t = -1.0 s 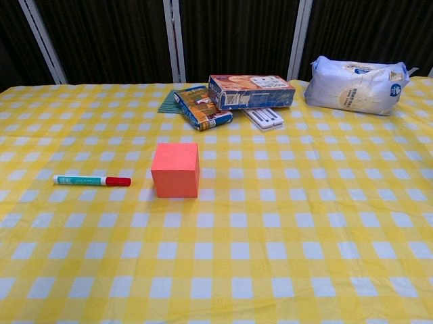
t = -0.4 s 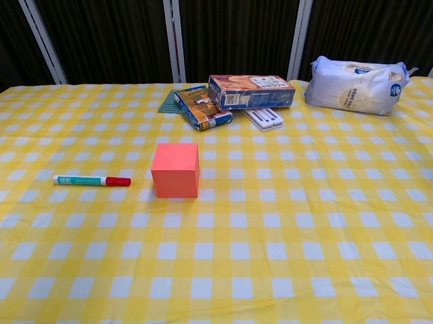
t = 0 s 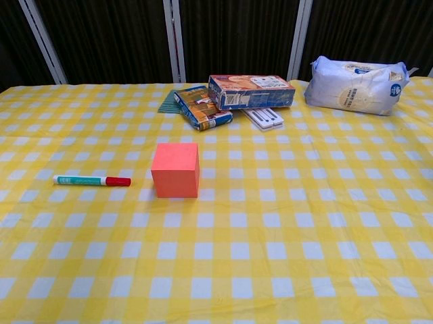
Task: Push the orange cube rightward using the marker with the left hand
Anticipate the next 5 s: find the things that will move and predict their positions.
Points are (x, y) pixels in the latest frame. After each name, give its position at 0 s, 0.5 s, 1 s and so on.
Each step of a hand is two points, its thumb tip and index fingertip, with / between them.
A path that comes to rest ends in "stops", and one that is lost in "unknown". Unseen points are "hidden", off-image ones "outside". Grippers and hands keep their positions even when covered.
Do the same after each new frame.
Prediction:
teal marker with red cap: (92, 181) (92, 181) (92, 181) (92, 181) (94, 180) (110, 177) (141, 175) (171, 176) (180, 176) (203, 179) (234, 188)
orange cube: (176, 170) (176, 170) (176, 170) (176, 170) (176, 170) (177, 170) (198, 171) (231, 174) (241, 176) (266, 179) (296, 183)
robot hand: outside (0, 154)/(8, 132) (56, 171)/(61, 153) (72, 180)/(75, 167) (82, 185)/(83, 176) (97, 182)/(98, 173) (129, 181)/(130, 172) (158, 182)/(159, 172) (167, 181)/(167, 172) (189, 184)/(190, 174) (215, 193)/(217, 183)

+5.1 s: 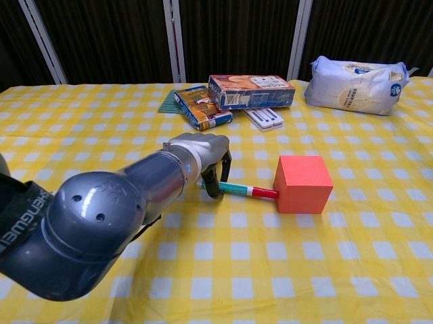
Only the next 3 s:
teal marker with red cap: (239, 190) (229, 178) (257, 186) (248, 178) (163, 149) (95, 148) (86, 166)
orange cube: (302, 184) (302, 184) (322, 186) (334, 188) stops
robot hand: (221, 195)/(223, 184) (211, 184)/(212, 173) (237, 192)/(240, 181) (229, 184)/(231, 173) (146, 155)/(147, 144) (75, 153)/(79, 139) (53, 161)/(64, 126)

